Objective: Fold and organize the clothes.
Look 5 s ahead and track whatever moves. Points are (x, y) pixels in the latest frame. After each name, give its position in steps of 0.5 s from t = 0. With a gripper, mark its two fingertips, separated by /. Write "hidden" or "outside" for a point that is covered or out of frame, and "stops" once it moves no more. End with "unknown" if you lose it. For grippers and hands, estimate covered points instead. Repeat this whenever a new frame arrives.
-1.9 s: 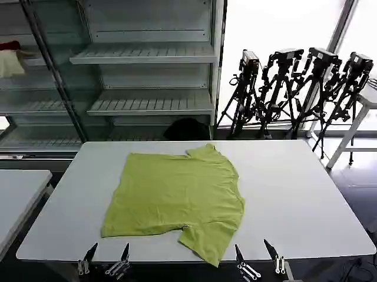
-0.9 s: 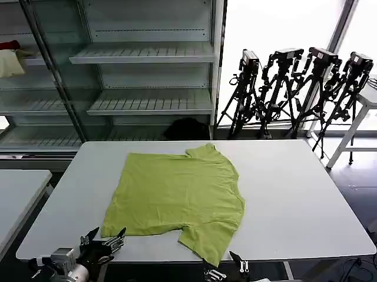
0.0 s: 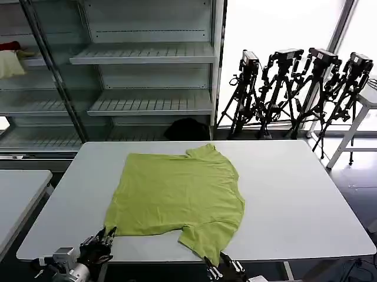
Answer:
green T-shirt: (178, 196) (179, 196) (179, 194) (181, 186) (181, 180) stops
robot's left gripper: (113, 230)/(114, 230) (115, 230)/(115, 230) (116, 217)/(116, 217) (117, 197)/(117, 197) (126, 183)/(126, 183) (128, 180)/(129, 180) (126, 182)/(127, 182) (112, 182)/(133, 181) (111, 189)/(132, 189) (111, 195)/(131, 195) (106, 196)/(126, 194)
robot's right gripper: (206, 254)/(217, 251) (214, 246)/(214, 246) (222, 224)/(222, 224) (225, 194)/(225, 194) (220, 173)/(220, 173) (217, 173)/(217, 173) (218, 172)/(218, 172) (209, 175)/(228, 168) (218, 189)/(237, 182) (229, 201)/(248, 197) (232, 201)/(246, 198)

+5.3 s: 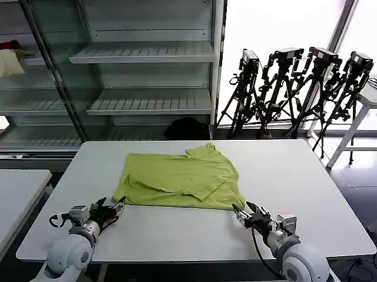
green T-shirt: (181, 179) (181, 179) (181, 180) (181, 180) (179, 189) (175, 205) (172, 216) stops
robot's left gripper: (111, 196)/(123, 195) (117, 197)/(119, 196) (120, 197)/(121, 197) (119, 197)/(119, 197) (109, 204)/(110, 204) (101, 232)/(102, 231) (82, 247)/(109, 244) (72, 226)/(101, 224) (93, 196)/(117, 196) (100, 185)/(121, 184) (104, 185)/(124, 185)
robot's right gripper: (232, 203)/(244, 200) (234, 204)/(244, 202) (238, 204)/(238, 204) (242, 200)/(242, 200) (246, 214)/(246, 214) (246, 239)/(246, 239) (235, 256)/(256, 245) (237, 241)/(258, 229) (225, 189)/(244, 181) (201, 159)/(218, 152) (193, 162)/(208, 155)

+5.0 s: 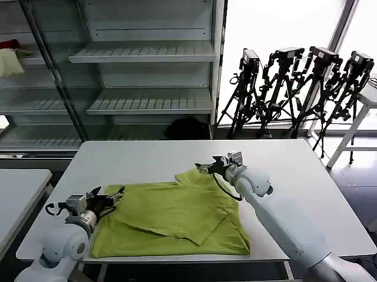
green T-shirt: (172, 217) (172, 217) (172, 217) (172, 217) (173, 215) (172, 214) (171, 218) (170, 223) (171, 226) (172, 227) (174, 228)
robot's left gripper: (104, 185)/(124, 185) (106, 185)/(125, 184) (106, 185)/(122, 184) (116, 187)/(116, 187) (115, 184)/(115, 184) (111, 181)/(111, 181) (111, 187)/(111, 187) (110, 195)/(110, 195) (110, 203)/(110, 203) (108, 207)/(108, 207) (109, 212)/(110, 212)
robot's right gripper: (193, 162)/(208, 155) (190, 166)/(205, 159) (191, 169)/(203, 163) (197, 168)/(197, 168) (196, 163)/(196, 163) (194, 163)/(194, 163) (205, 173)/(205, 173) (209, 190)/(209, 190) (212, 198)/(212, 198) (211, 202)/(211, 202) (212, 208)/(212, 207)

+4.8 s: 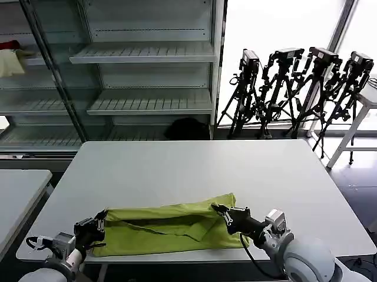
green T-shirt: (173, 228) (174, 229) (174, 229) (174, 229) (174, 229) (174, 229) (174, 228) (175, 228) (173, 228) (161, 227) (110, 220)
robot's left gripper: (108, 210)/(108, 210) (111, 213)/(111, 213) (99, 214)/(121, 221) (88, 210)/(110, 219) (79, 204)/(105, 209) (89, 216)/(114, 214) (94, 220)/(117, 215) (109, 223)/(109, 223) (115, 222)/(115, 222) (96, 213)/(96, 213) (50, 188)/(50, 188)
robot's right gripper: (212, 204)/(212, 204) (211, 211)/(213, 210) (208, 215)/(228, 206) (230, 210)/(252, 205) (255, 197)/(278, 195) (266, 196)/(289, 193) (273, 199)/(295, 194) (273, 199)/(295, 194) (272, 198)/(295, 193) (270, 196)/(292, 191) (269, 196)/(292, 191)

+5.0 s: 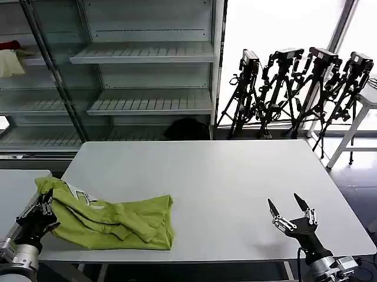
green T-shirt: (110, 220) (131, 222) (135, 224) (137, 224) (137, 224) (137, 224) (138, 224) stops
robot's left gripper: (50, 188)/(50, 188) (107, 192)/(107, 192) (145, 203)/(145, 203) (154, 206)/(155, 206) (147, 201)/(169, 206) (155, 200)/(171, 203) (155, 198)/(178, 204) (124, 192)/(149, 197) (103, 215)/(126, 216) (104, 218)/(126, 216) (108, 219)/(125, 216)
robot's right gripper: (269, 196)/(292, 191) (267, 197)/(289, 192) (265, 198)/(287, 192) (264, 198)/(287, 192) (263, 198)/(285, 192) (260, 197)/(283, 191) (258, 195)/(281, 189) (258, 196)/(280, 190) stops

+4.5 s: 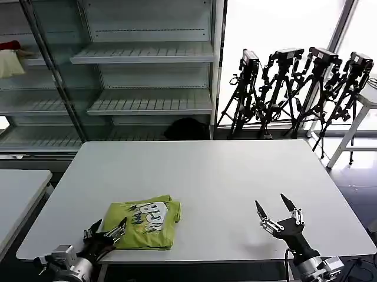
green T-shirt: (139, 224) (141, 224) (142, 224) (136, 221) (93, 208) (93, 204) (106, 203) (120, 201) (131, 202) (140, 202) (140, 202)
robot's left gripper: (104, 218)/(126, 216) (108, 219)/(125, 216) (121, 220)/(121, 220) (116, 215)/(116, 215) (77, 198)/(77, 198) (58, 171)/(58, 171) (124, 206)/(124, 207) (136, 189)/(151, 197) (146, 171)/(167, 180) (120, 159)/(144, 167) (103, 173)/(129, 179)
robot's right gripper: (256, 198)/(278, 192) (257, 198)/(279, 192) (256, 198)/(279, 192) (255, 197)/(277, 191) (253, 196)/(275, 189) (253, 196)/(275, 190) (250, 197)/(272, 191) (245, 198)/(267, 191) (242, 196)/(264, 190) (215, 188)/(235, 182) (173, 191)/(192, 186)

